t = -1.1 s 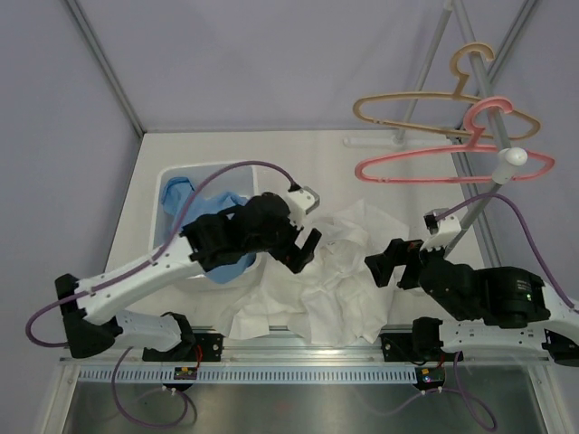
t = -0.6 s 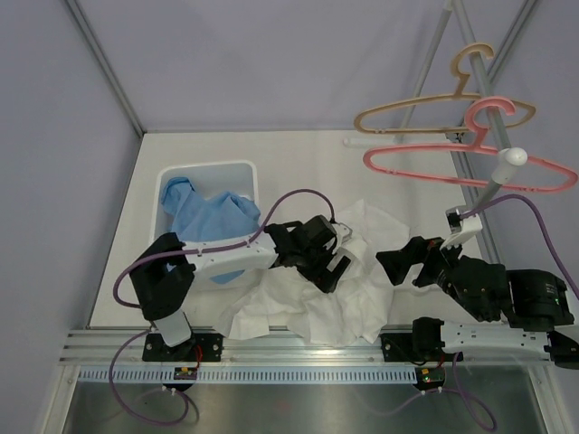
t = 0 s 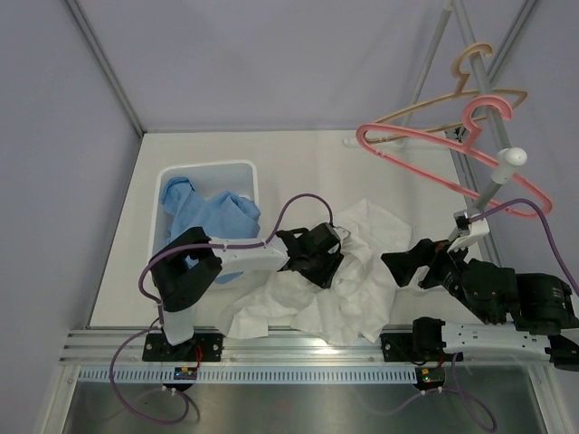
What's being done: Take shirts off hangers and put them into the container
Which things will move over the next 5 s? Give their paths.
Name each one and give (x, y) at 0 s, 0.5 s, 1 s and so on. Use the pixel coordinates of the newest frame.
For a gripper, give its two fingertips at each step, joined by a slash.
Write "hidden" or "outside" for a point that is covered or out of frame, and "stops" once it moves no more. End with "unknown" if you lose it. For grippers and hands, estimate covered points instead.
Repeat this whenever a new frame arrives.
white shirt: (326, 278) (273, 195) (220, 112) (165, 118) (171, 153) (203, 167) (225, 153) (228, 154) (234, 188) (237, 207) (238, 214)
robot's left gripper: (318, 280)/(329, 286) (319, 237)/(320, 237) (224, 88)/(225, 88) (133, 103)/(135, 103) (56, 139)/(57, 139) (181, 136)/(182, 137) (211, 106)/(212, 106) (208, 122)/(209, 122) (182, 191)/(183, 191) (221, 247)/(222, 247) (230, 261)/(237, 255)
robot's right gripper: (383, 254)/(412, 248) (383, 254)/(412, 248) (375, 254)/(405, 247) (367, 252)/(397, 244) (362, 253)/(392, 244) (359, 253)/(389, 245) (366, 253)/(396, 245) (364, 254)/(395, 246) (353, 255)/(384, 246) (361, 244)/(391, 234) (359, 247)/(389, 236)

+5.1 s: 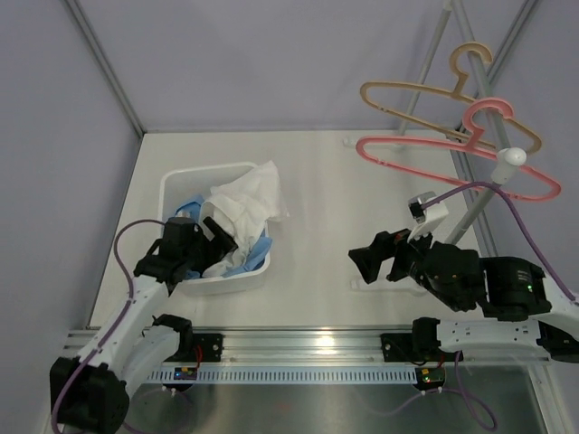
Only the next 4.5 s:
white shirt: (239, 215) (236, 218) (235, 219) (234, 219) (234, 220) (227, 223) (218, 227) (212, 235) (221, 233) (231, 226)
white plastic bin: (214, 228) (214, 228) (214, 228) (214, 228) (214, 228) (214, 228) (214, 228) (213, 227) (224, 222) (230, 220)
blue shirt: (220, 240) (219, 240) (219, 240) (219, 240) (219, 240) (219, 240) (219, 241) (218, 241) (228, 236) (235, 234)
robot's left gripper: (219, 264)/(239, 244) (163, 250)/(186, 229) (176, 239)/(204, 228) (177, 233)/(206, 226) (176, 231)/(206, 226) (174, 233)/(205, 229) (162, 234)/(194, 229) (141, 232)/(175, 227) (159, 235)/(191, 231) (174, 230)/(206, 228)
robot's right gripper: (350, 250)/(383, 239) (332, 256)/(367, 245) (302, 246)/(335, 236) (256, 206)/(285, 198) (255, 204)/(276, 199) (257, 198)/(262, 197) (236, 191)/(236, 191) (219, 251)/(219, 251) (224, 249)/(250, 232) (263, 235)/(296, 218)

